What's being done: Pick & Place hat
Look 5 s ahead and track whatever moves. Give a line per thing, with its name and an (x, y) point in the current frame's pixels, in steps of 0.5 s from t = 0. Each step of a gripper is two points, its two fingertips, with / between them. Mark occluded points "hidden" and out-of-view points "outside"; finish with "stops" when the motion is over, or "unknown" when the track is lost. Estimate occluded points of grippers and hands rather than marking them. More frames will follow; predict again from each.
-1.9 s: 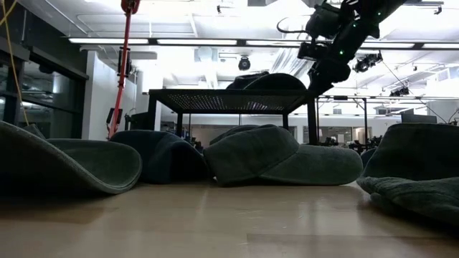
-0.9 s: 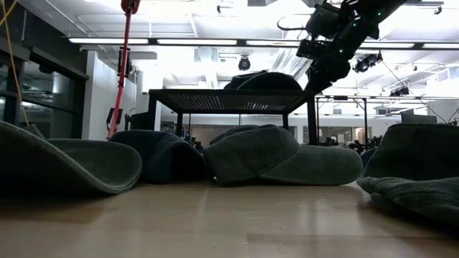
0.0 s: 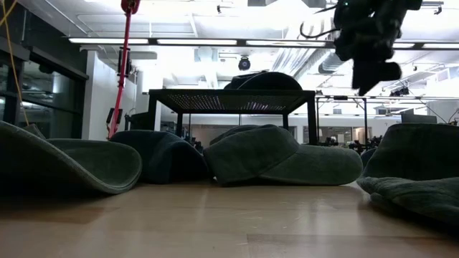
right gripper: (361, 96)/(354, 89) (396, 91)/(383, 84) (441, 92)/(420, 88) (454, 106)/(448, 103) (458, 115)/(458, 113) (457, 122)/(447, 120) (426, 115)/(416, 112) (388, 103)/(383, 100) (389, 113)/(374, 102) (387, 125)/(356, 102) (398, 136)/(366, 111)

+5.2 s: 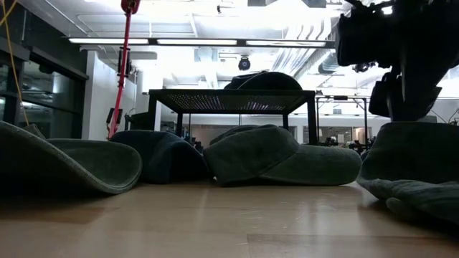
olive green cap: (420, 173) (419, 173) (418, 172) (420, 173) (404, 117) (351, 50) (359, 6) hidden hidden hidden hidden
right gripper: (402, 136)/(372, 113) (388, 138)/(376, 125) (383, 143)/(374, 133) (382, 143)/(377, 138) (369, 63)/(367, 59) outside outside outside outside outside outside

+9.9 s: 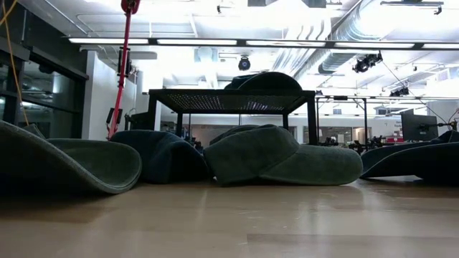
olive green cap: hidden hidden hidden (294, 1) (283, 3) (266, 5) (259, 6) (251, 6) (222, 9) (184, 14) (183, 29)
right gripper: outside outside outside outside outside (291, 0)/(294, 0) (284, 0)/(287, 0) (281, 0)/(285, 0) (282, 0)/(285, 0) (288, 0)/(291, 0) (287, 0)/(291, 0)

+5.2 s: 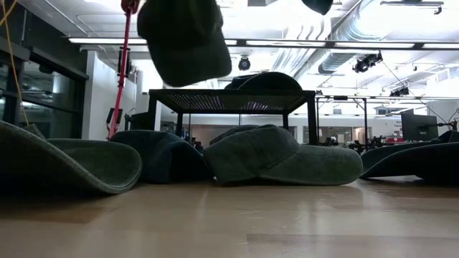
olive green cap: (183, 35) (190, 44) (191, 57) (193, 57) (207, 55) (211, 61) (215, 70) (206, 71) stops
right gripper: (287, 0)/(290, 0) (287, 0)/(289, 0) (285, 0)/(287, 3) (285, 0)/(286, 5) (284, 0)/(286, 9) (284, 2)/(286, 11) (285, 6)/(289, 15) (286, 9)/(291, 18) (298, 15)/(303, 24) (311, 22)/(317, 30) (334, 29)/(341, 36)
left gripper: outside (196, 11)/(200, 10) (202, 32)/(206, 30) (205, 32)/(209, 31) (213, 29)/(217, 28) (213, 39)/(217, 37) (209, 54)/(214, 53) (202, 53)/(207, 52) (207, 42)/(211, 40) (214, 28)/(218, 26) (218, 16)/(222, 13)

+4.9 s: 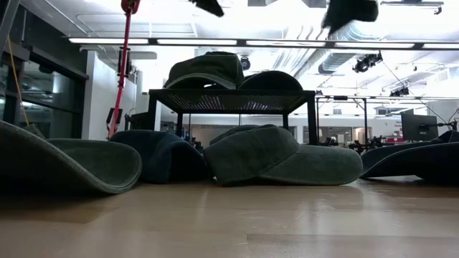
dark navy cap: (423, 159) (423, 159) (423, 159) (423, 159) (423, 159) (423, 159) (423, 135) (392, 37) (310, 1) hidden hidden
right gripper: (322, 27)/(328, 35) (379, 31)/(383, 33) (423, 22)/(405, 5) (451, 60)/(414, 30) (458, 123)/(450, 110) (458, 146)/(458, 140) (458, 107)/(458, 103) outside outside outside outside
left gripper: (219, 17)/(224, 14) (214, 14)/(217, 10) (214, 14)/(218, 11) (214, 14)/(217, 11) (206, 20)/(210, 17) (204, 21)/(207, 18) (204, 21)/(207, 19) (209, 14)/(212, 11) outside outside outside

